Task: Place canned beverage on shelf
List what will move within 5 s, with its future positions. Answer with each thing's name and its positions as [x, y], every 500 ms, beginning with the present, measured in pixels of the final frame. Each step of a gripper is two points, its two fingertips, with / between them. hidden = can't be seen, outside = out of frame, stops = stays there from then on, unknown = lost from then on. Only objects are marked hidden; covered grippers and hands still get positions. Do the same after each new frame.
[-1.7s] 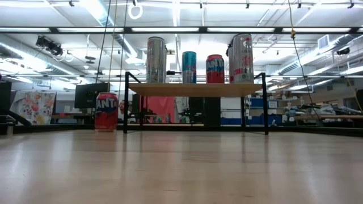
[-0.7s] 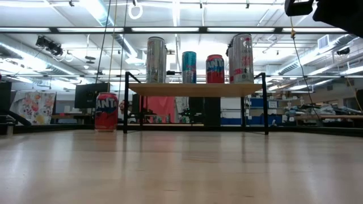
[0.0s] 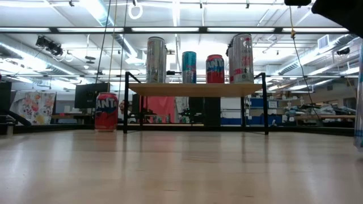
blue and silver slim can: [362, 97] [308, 72] [254, 47] [210, 29] [205, 37] [202, 43] [204, 38] [201, 29] [202, 28] [208, 19] [210, 4]
robot's left gripper: outside outside outside outside outside [129, 11]/outside [130, 17]/outside [134, 18]/[141, 3] [147, 24]/[156, 9] [171, 16]/outside [178, 3]/outside
robot's right gripper: outside [354, 21]/[301, 22] [258, 3]/[228, 3] [225, 18]/[207, 17] [217, 28]/[202, 25] [211, 32]/[200, 28] [214, 21]/[202, 22] [215, 13]/[201, 14] [213, 14]/[199, 15] outside outside

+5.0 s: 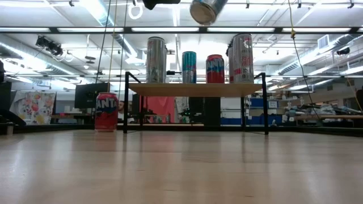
blue and silver slim can: [210, 4] [196, 3] [181, 2] [173, 1] [170, 1] [169, 1] [167, 1] stops
robot's left gripper: [178, 3]/outside outside outside outside outside [195, 2]/outside [196, 0]/outside outside outside stops

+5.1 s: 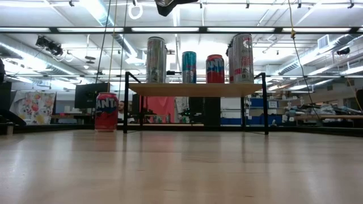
blue and silver slim can: [166, 1] [165, 1] [165, 1] [164, 1] [164, 1] [164, 1] [166, 1] [175, 1] [184, 2] [206, 9] [210, 19]
robot's left gripper: [197, 2]/outside [198, 1]/outside [197, 1]/outside outside outside outside outside outside [207, 1]/outside [224, 15]/[231, 3] [220, 20]/[230, 12]

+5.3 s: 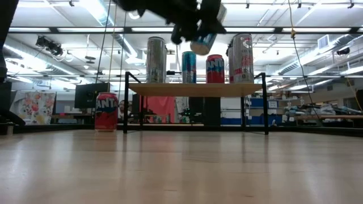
blue and silver slim can: [208, 29] [196, 41] [191, 49] [192, 50] [194, 50] [195, 52] [193, 54] [193, 60] [192, 62] stops
robot's left gripper: [214, 38]/[225, 31] [199, 47]/[210, 43] [198, 52]/[207, 48] [196, 55]/[206, 51] [194, 53]/[205, 48] [197, 52]/[210, 50] [192, 59]/[205, 57] [192, 65]/[205, 63] [192, 67]/[206, 65] [190, 69]/[204, 67] [190, 69]/[204, 67]

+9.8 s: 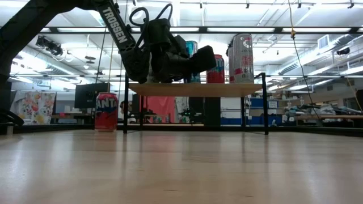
robot's left gripper: [194, 71]/[206, 66] [193, 73]/[206, 70] [193, 73]/[207, 70] [190, 73]/[206, 70] [189, 64]/[206, 63] [186, 60]/[204, 61] [183, 56]/[202, 58] [183, 54]/[201, 57] [183, 50]/[201, 52] [183, 44]/[201, 45] [180, 26]/[198, 25]

